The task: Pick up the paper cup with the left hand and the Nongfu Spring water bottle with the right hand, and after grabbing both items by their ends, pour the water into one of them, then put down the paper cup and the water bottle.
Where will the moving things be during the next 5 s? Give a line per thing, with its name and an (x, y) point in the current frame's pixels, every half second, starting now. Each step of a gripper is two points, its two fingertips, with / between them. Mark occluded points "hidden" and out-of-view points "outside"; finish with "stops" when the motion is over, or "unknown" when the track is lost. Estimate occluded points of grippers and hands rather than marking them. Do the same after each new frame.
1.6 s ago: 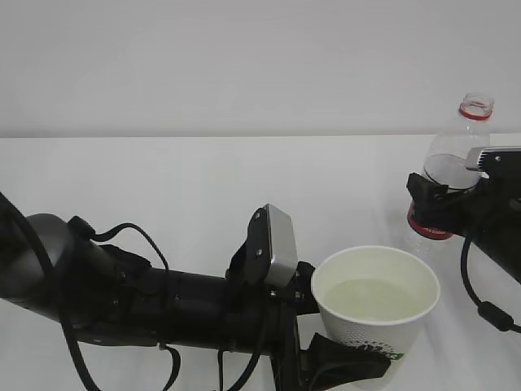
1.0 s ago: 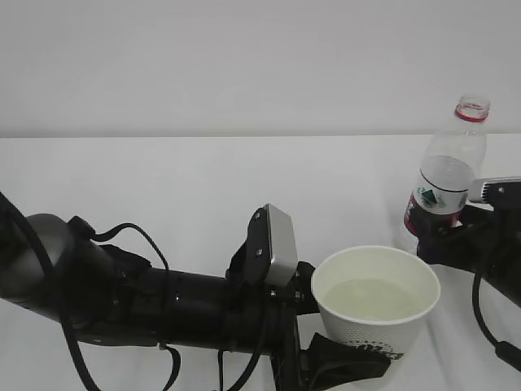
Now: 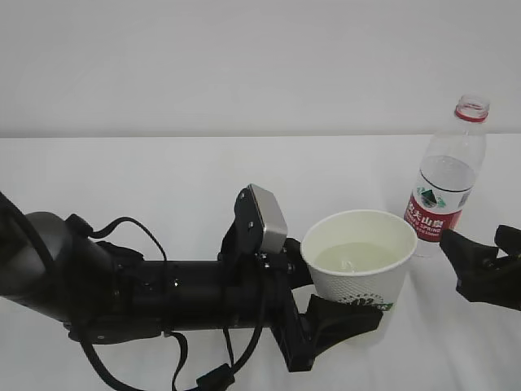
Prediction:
white paper cup: (359, 272) (324, 243) (289, 222) (256, 225) (225, 224) (202, 210) (178, 196) (155, 191) (133, 189) (121, 183) (120, 180)
robot's left gripper: (350, 269)/(375, 307) (308, 233)/(330, 260) (292, 222)/(314, 246) (275, 230)/(297, 252) (224, 228)/(245, 245) (207, 216)/(229, 231) (178, 201)/(203, 211) (161, 191)/(187, 199) (124, 200)/(155, 205) (110, 198)/(141, 199) (114, 188)/(145, 190)
robot's right gripper: (449, 244)/(496, 239) (454, 253)/(502, 248) (454, 253)/(502, 248) (454, 253)/(501, 248) (454, 253)/(501, 248) (454, 253)/(501, 248) (454, 253)/(501, 248) (454, 253)/(502, 247) (457, 252)/(505, 247) stops

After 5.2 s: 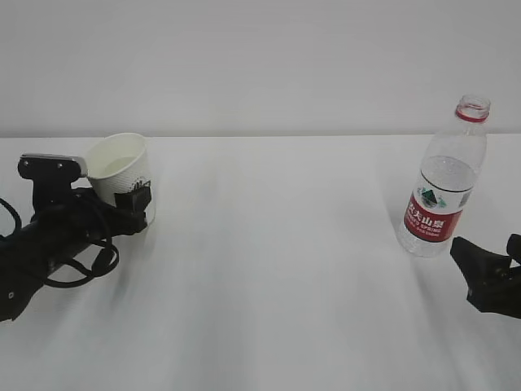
robot's left gripper: (115, 191)/(146, 192) (116, 194)/(147, 195) (113, 194)/(150, 195) (112, 194)/(150, 195) (112, 194)/(154, 195) (113, 206)/(155, 208) (112, 218)/(153, 220) (103, 210)/(145, 211) (94, 220)/(130, 222) (112, 224)/(145, 230) (113, 206)/(145, 214)
robot's right gripper: (459, 251)/(507, 247) (459, 251)/(507, 247) (459, 251)/(507, 247) (459, 251)/(507, 247) (459, 251)/(507, 247) (459, 251)/(507, 247) (459, 251)/(507, 247) (456, 252)/(503, 247) (451, 257)/(497, 251) (448, 258)/(494, 252) (437, 237)/(480, 231)

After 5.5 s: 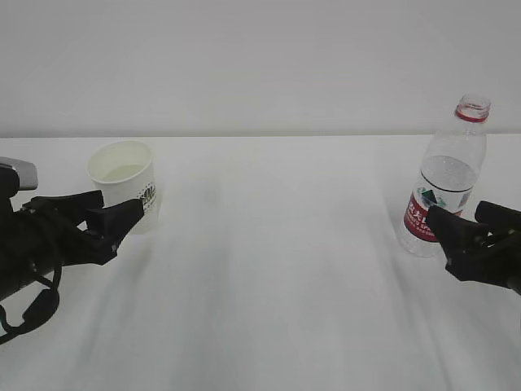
robot's left gripper: (106, 200)/(139, 205) (91, 179)/(125, 183) (76, 154)/(112, 156) (47, 126)/(86, 127) outside/(42, 109) outside outside outside outside stops
robot's right gripper: (433, 219)/(475, 214) (433, 210)/(475, 205) (439, 153)/(483, 148) (461, 102)/(509, 97) (514, 66)/outside outside outside outside stops

